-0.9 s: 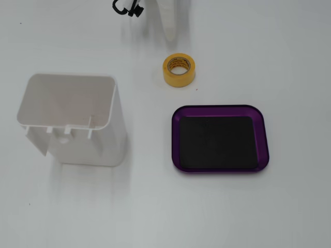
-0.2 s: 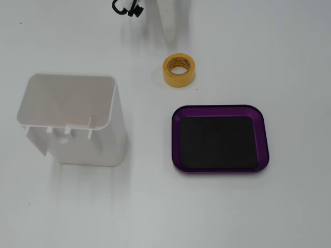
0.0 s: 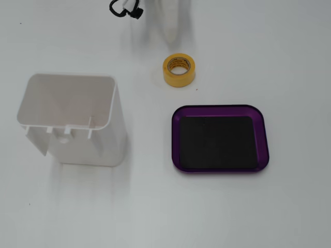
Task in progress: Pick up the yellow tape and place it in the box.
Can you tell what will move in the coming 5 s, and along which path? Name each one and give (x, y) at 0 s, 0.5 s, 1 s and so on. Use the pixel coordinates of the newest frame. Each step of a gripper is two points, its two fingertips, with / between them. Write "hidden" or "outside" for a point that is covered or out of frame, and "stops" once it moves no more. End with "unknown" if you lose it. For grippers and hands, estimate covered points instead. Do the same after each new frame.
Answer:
yellow tape roll: (179, 70) (179, 70) (179, 70) (179, 70) (180, 68) (191, 60) (237, 38) (241, 91) (237, 119) (239, 130) (242, 141)
white robot gripper: (171, 42)/(171, 41) (163, 36)/(165, 39) (180, 50)/(179, 50) (183, 58)/(180, 55) (183, 64)/(181, 57) (190, 60)/(189, 55) (234, 41)/(231, 38) (238, 92)/(235, 87) (233, 109)/(231, 107) outside outside

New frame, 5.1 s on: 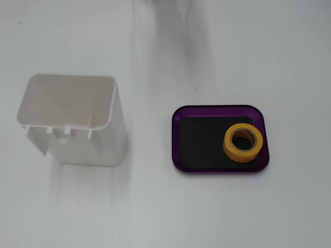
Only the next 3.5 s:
white robot gripper: outside (151, 31)/(152, 30) (153, 44)/(155, 42) (155, 39)/(157, 37) stops

